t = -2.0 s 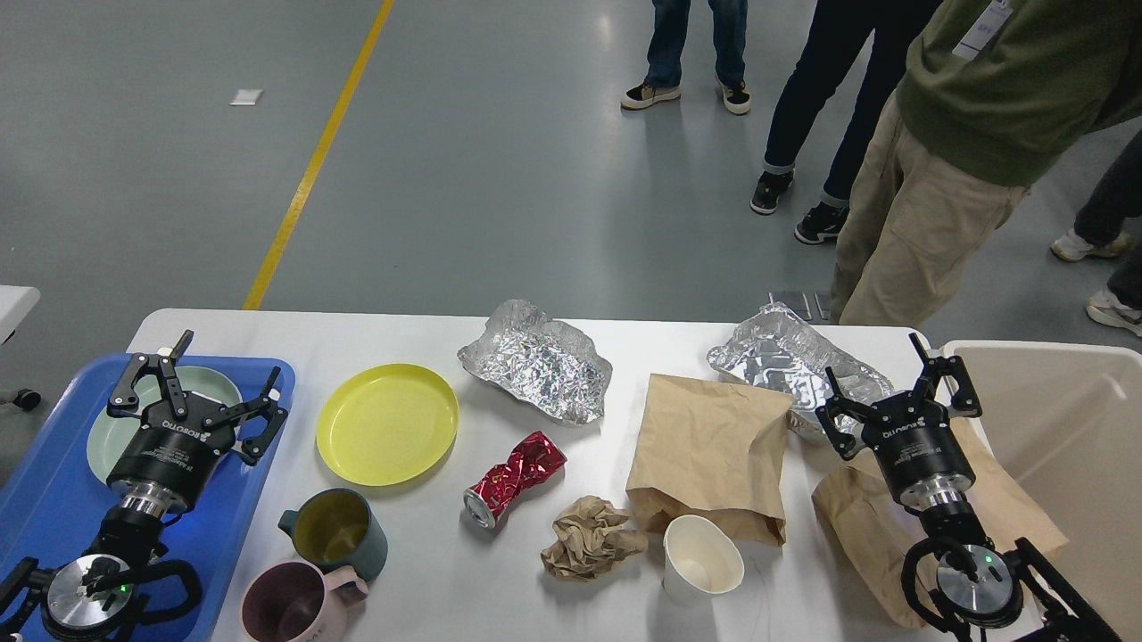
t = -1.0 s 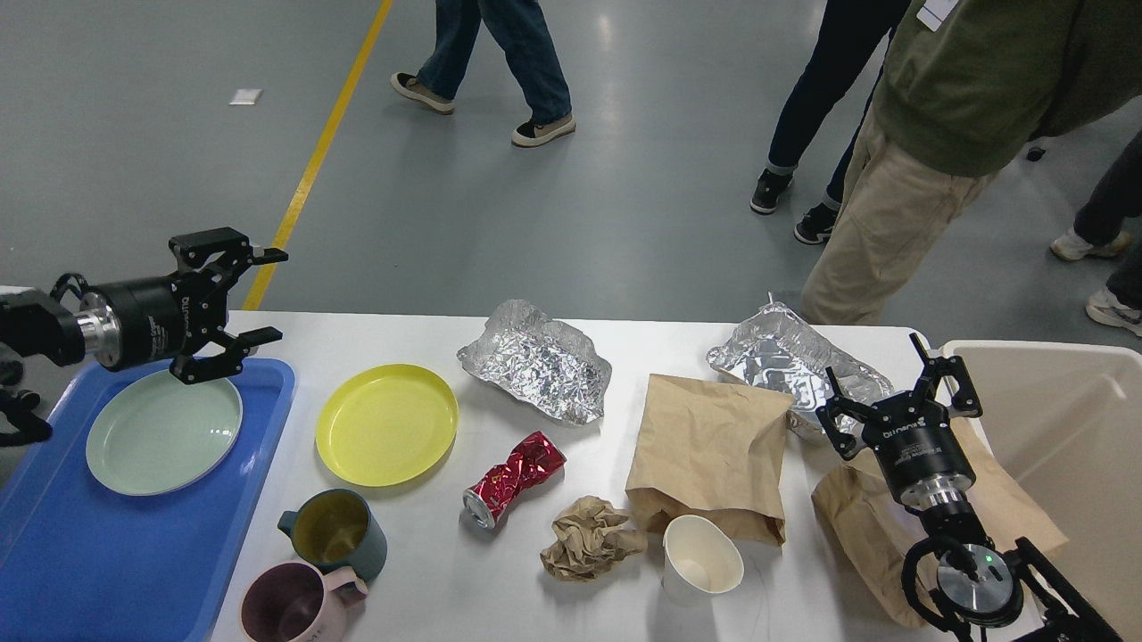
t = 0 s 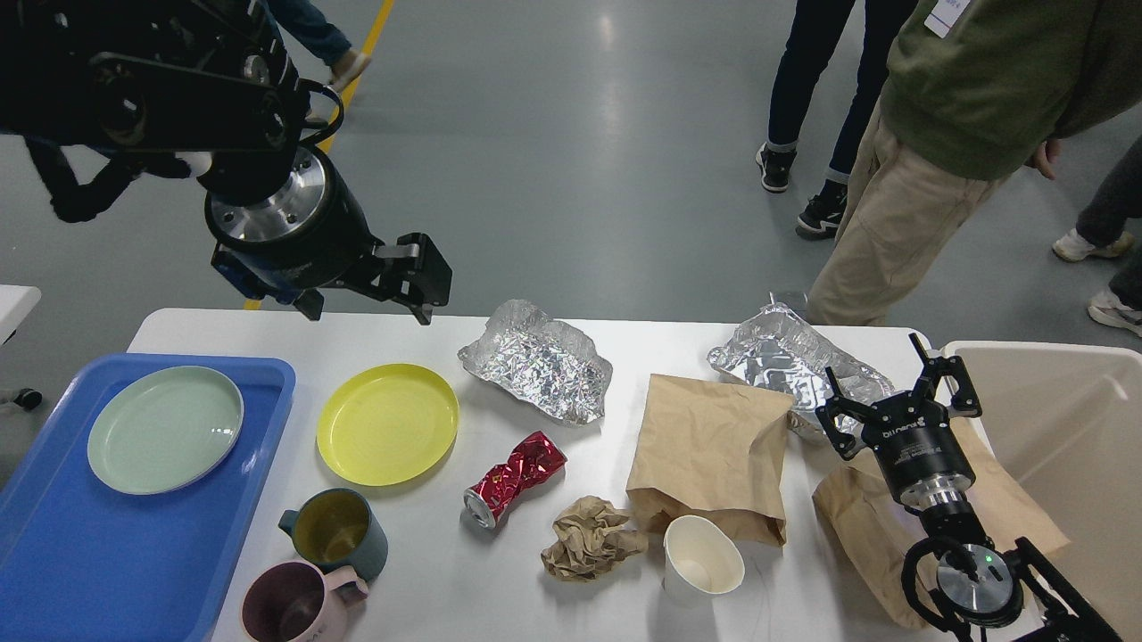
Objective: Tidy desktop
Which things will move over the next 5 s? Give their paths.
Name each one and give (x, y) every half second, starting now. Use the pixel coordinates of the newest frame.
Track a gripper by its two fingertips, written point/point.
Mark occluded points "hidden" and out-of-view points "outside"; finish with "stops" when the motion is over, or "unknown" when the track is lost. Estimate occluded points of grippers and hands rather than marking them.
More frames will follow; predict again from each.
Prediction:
pink mug: (296, 606) (296, 606) (296, 606) (296, 606) (296, 606) (296, 606) (294, 597) (283, 543) (272, 489) (267, 446) (66, 459)
robot's left gripper: (423, 315)/(322, 311) (356, 349)/(244, 364) (335, 355)/(225, 373) (271, 474)/(185, 495) (286, 600)/(211, 616) (290, 604)/(218, 619) (283, 615)/(265, 618) (270, 626)/(270, 626) (232, 547)/(232, 547) (245, 455)/(245, 455) (40, 462)/(40, 462)

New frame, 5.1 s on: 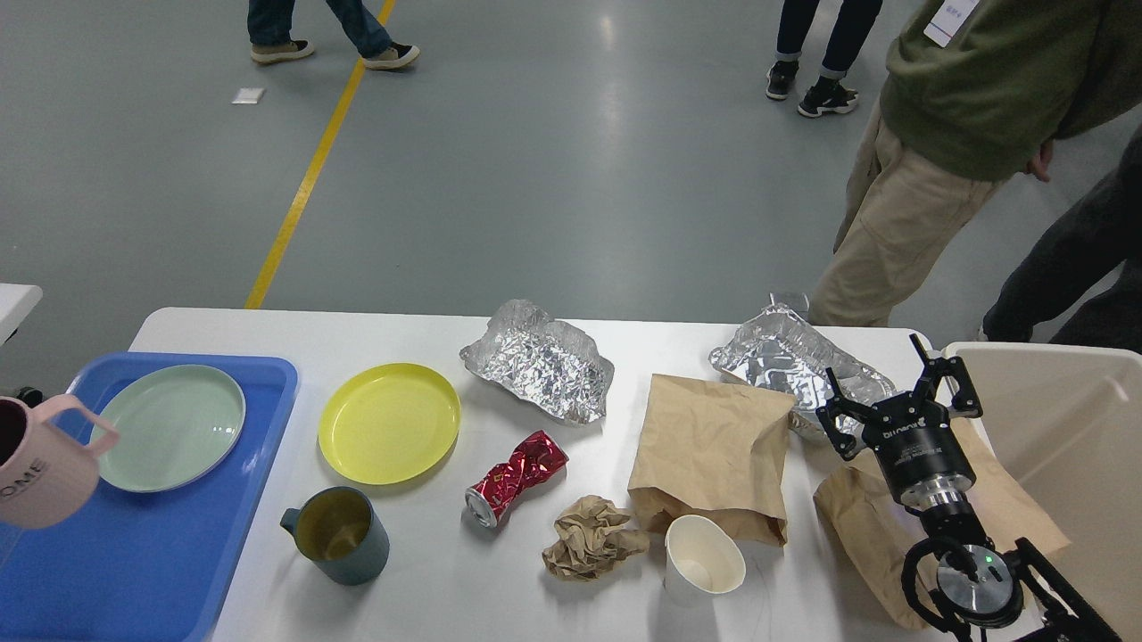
pink mug: (30, 462) (0, 539) (22, 543) (24, 549) (17, 547) (0, 550) (17, 549) (63, 536) stops
robot's left gripper: (2, 474)/(2, 474) outside outside outside (15, 546)/outside outside outside outside outside (219, 422)/(115, 441) (346, 385)/(231, 396)

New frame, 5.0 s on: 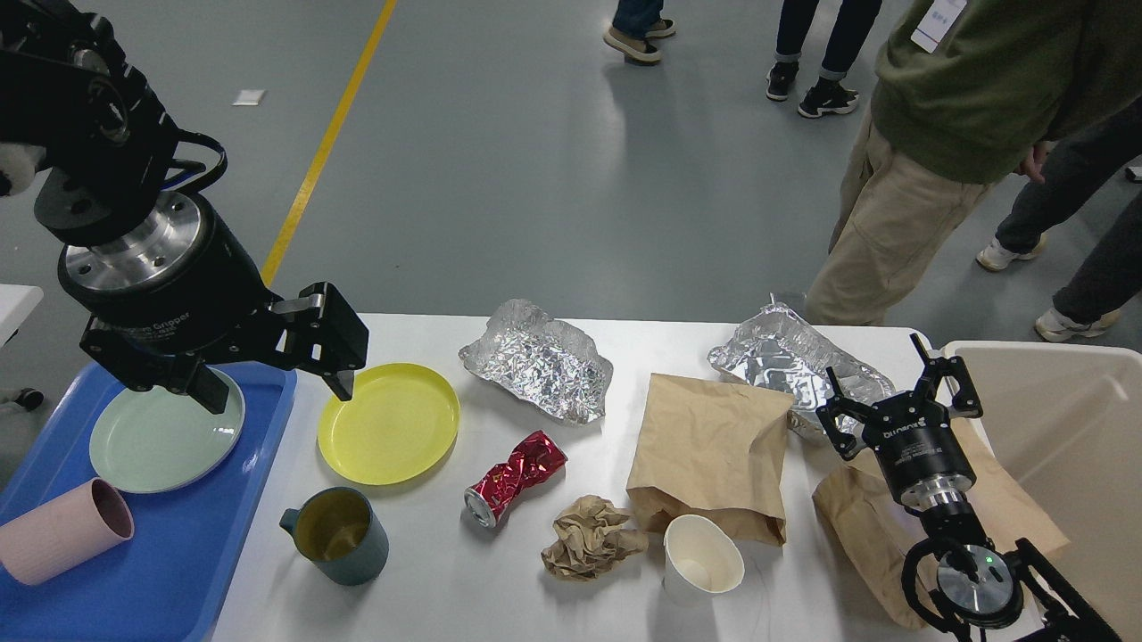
dark teal mug: (337, 535) (337, 535) (337, 535) (337, 535) (340, 536) (339, 540) (316, 514) (307, 401) (201, 456) (150, 517) (114, 567)
robot's left gripper: (345, 385)/(231, 396) (338, 397)/(233, 409) (327, 515)/(242, 538) (336, 543)/(259, 574) (348, 548)/(298, 571) (315, 565)/(315, 565) (294, 546)/(294, 546) (275, 426)/(275, 426) (167, 474)/(167, 474) (78, 579)/(78, 579) (85, 590)/(82, 592)

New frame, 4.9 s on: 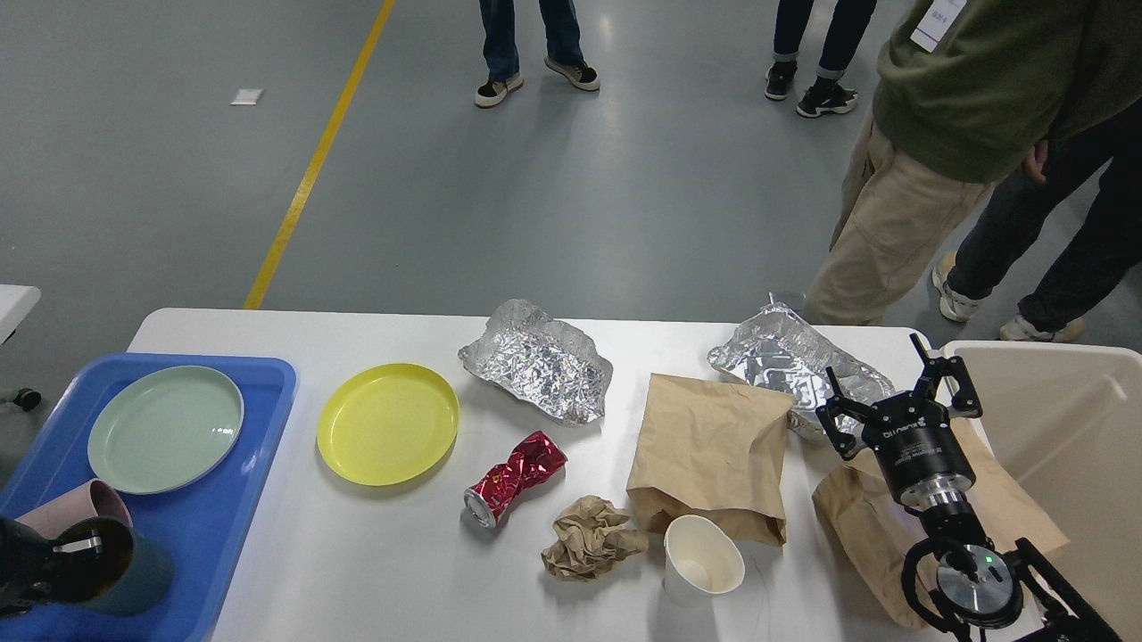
robot's left gripper: (82, 593)/(82, 593) (127, 579)/(56, 616) (129, 577)/(43, 623) (123, 579)/(35, 626) (121, 579)/(32, 626) (124, 580)/(36, 627) (123, 578)/(34, 625) (91, 553)/outside (127, 452)/(19, 480) (313, 344)/(201, 353) (326, 362)/(216, 370)

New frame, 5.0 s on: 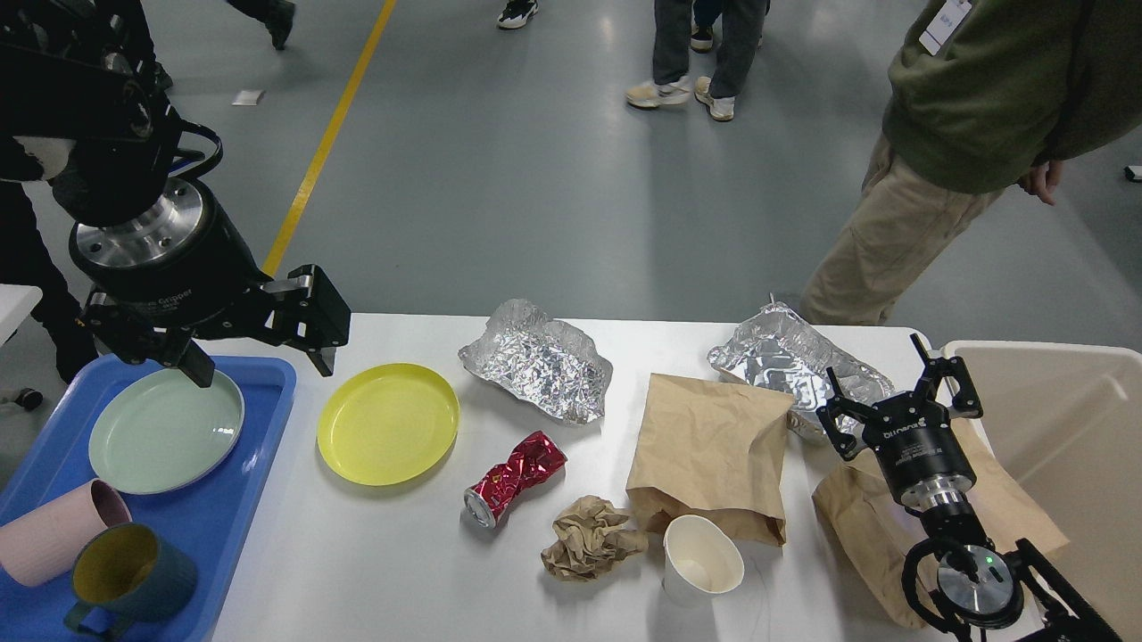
yellow plate: (387, 424) (387, 424) (387, 424) (387, 424) (387, 424) (387, 424) (395, 424) (377, 415) (344, 386) (194, 394) (105, 401)
robot's left gripper: (327, 363)/(218, 372) (321, 382)/(237, 413) (340, 443)/(287, 500) (351, 452)/(311, 510) (348, 440)/(324, 485) (357, 460)/(346, 480) (361, 480)/(361, 480) (341, 475)/(341, 475) (258, 432)/(258, 432) (114, 440)/(114, 440) (35, 454)/(35, 454)

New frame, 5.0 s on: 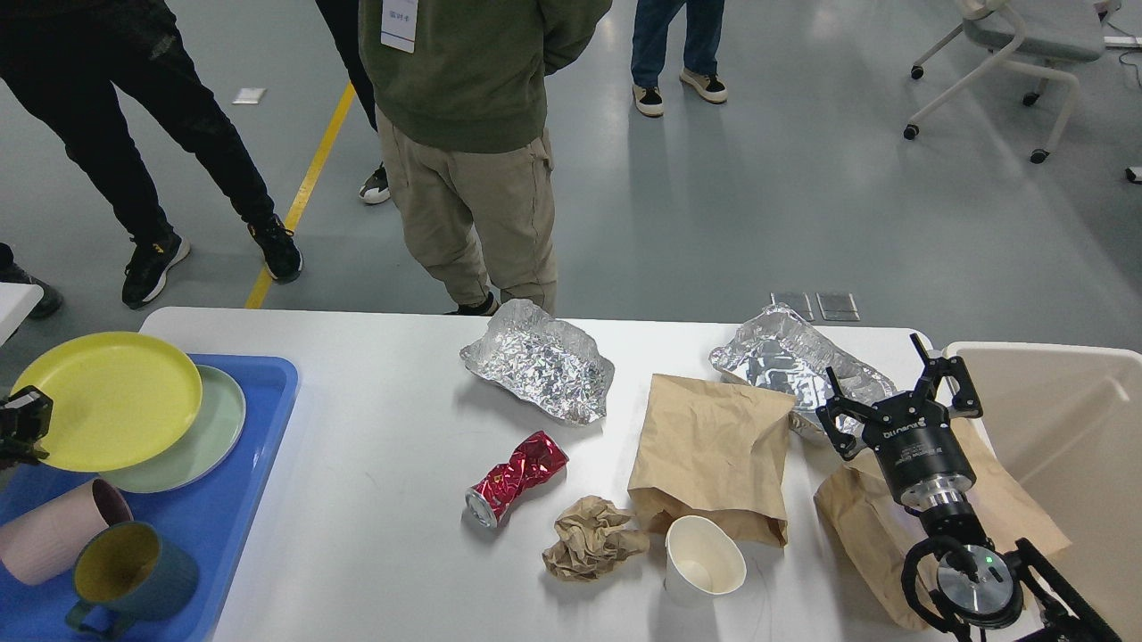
yellow plate: (105, 401) (125, 396) (160, 424) stops
robot's left gripper: (35, 455)/(35, 455) (60, 449)/(60, 449) (102, 424)/(45, 478) (110, 387)/(50, 446) (102, 386)/(41, 445) (129, 303)/(115, 374) (195, 208)/(249, 268) (245, 288)/(316, 320) (259, 311)/(330, 340) (243, 285)/(318, 313) (221, 288)/(298, 315)

